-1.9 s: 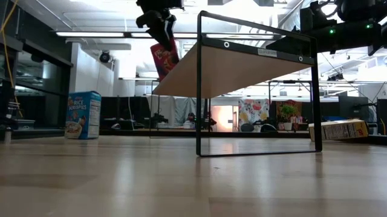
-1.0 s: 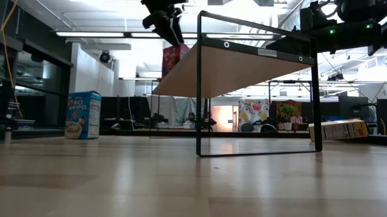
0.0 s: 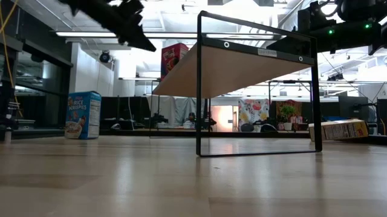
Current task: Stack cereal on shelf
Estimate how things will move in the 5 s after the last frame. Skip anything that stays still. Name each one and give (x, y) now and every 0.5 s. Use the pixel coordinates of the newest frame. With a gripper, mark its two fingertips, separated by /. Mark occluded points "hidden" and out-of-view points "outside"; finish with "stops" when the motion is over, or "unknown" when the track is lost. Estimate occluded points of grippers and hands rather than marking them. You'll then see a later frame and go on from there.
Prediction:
robot's left gripper: (156, 51)/(156, 51) (163, 63)/(163, 63) (164, 73)/(164, 73) (162, 72)/(162, 72) (162, 72)/(162, 72) (162, 73)/(162, 73) (163, 72)/(163, 72) (163, 73)/(163, 73) (163, 75)/(163, 75) (160, 84)/(160, 84) (161, 83)/(161, 83)
robot's right gripper: (266, 48)/(266, 48) (266, 48)/(266, 48) (266, 48)/(266, 48) (260, 45)/(260, 45) (230, 66)/(230, 66) (220, 71)/(220, 71) (222, 66)/(222, 66) (212, 74)/(212, 74) (211, 73)/(211, 73) (223, 76)/(223, 76) (220, 74)/(220, 74)

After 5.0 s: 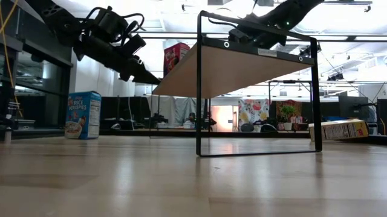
robot's left gripper: (161, 83)/(161, 83) (161, 83)/(161, 83) (161, 82)/(161, 82) (163, 79)/(163, 79) (166, 70)/(166, 70) (165, 71)/(165, 71) (161, 71)/(161, 71) (164, 66)/(164, 66) (167, 69)/(167, 69) (166, 71)/(166, 71) (148, 47)/(148, 47)
robot's right gripper: (220, 74)/(220, 74) (215, 73)/(215, 73) (213, 73)/(213, 73) (223, 61)/(223, 61) (231, 49)/(231, 49) (231, 48)/(231, 48) (229, 47)/(229, 47) (230, 48)/(230, 48) (230, 48)/(230, 48) (229, 47)/(229, 47) (239, 52)/(239, 52)

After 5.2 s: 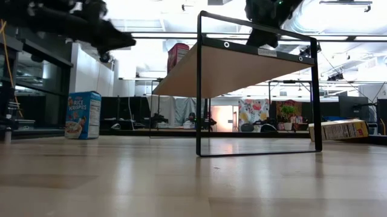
blue Rice Krispies box: (83, 115) (83, 115) (83, 115) (83, 115) (83, 115) (82, 115) (85, 99) (111, 35) (172, 20) (181, 30) (190, 39)
robot's left gripper: (136, 43)/(136, 43) (119, 44)/(120, 43) (93, 75)/(88, 75) (96, 86)/(83, 88) (95, 100)/(81, 102) (90, 110)/(79, 110) (87, 101)/(82, 100) (118, 29)/(113, 26) (176, 14)/(170, 15) (187, 36)/(181, 37) (194, 40)/(184, 40)
robot's right gripper: (245, 51)/(245, 51) (249, 43)/(249, 43) stops

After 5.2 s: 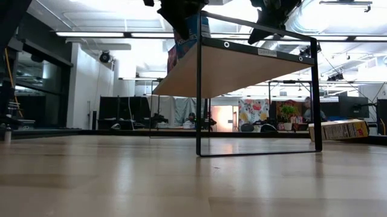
blue Rice Krispies box: (193, 43) (195, 48) (195, 51) (195, 51) (195, 51) (195, 51) (196, 51) stops
robot's left gripper: (197, 38)/(187, 40) (195, 36)/(184, 40) (191, 18)/(182, 22) (163, 8)/(162, 8) (169, 42)/(169, 42) (183, 64)/(183, 64) (183, 68)/(183, 68) (182, 69)/(182, 69) (179, 66)/(179, 66) (151, 40)/(151, 40) (136, 32)/(136, 32)
robot's right gripper: (249, 44)/(249, 44) (249, 43)/(249, 43) (248, 43)/(248, 43) (249, 53)/(249, 53) (223, 50)/(223, 50) (214, 63)/(214, 63) (213, 59)/(213, 59) (211, 55)/(211, 55) (210, 53)/(210, 53) (218, 55)/(218, 55) (240, 52)/(240, 52)

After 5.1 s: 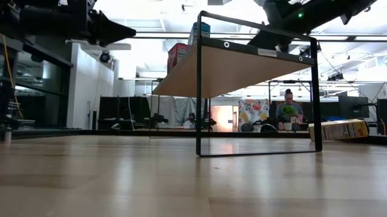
robot's right gripper: (243, 50)/(243, 50) (241, 24)/(241, 25) outside/(297, 16) outside outside outside outside outside outside outside (247, 30)/(253, 32)

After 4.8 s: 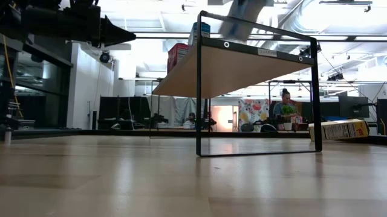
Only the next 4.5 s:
blue cereal box: (243, 16) (246, 40) (237, 42) (235, 46) (226, 52) (224, 54) stops
robot's right gripper: (242, 5)/(248, 9) (240, 40)/(246, 43) (231, 39)/(238, 43) (229, 39)/(237, 43) (218, 34)/(233, 43) (224, 20)/(237, 29) (252, 33)/(258, 33) (262, 56)/(262, 56) (241, 71)/(241, 71) (227, 66)/(227, 66)

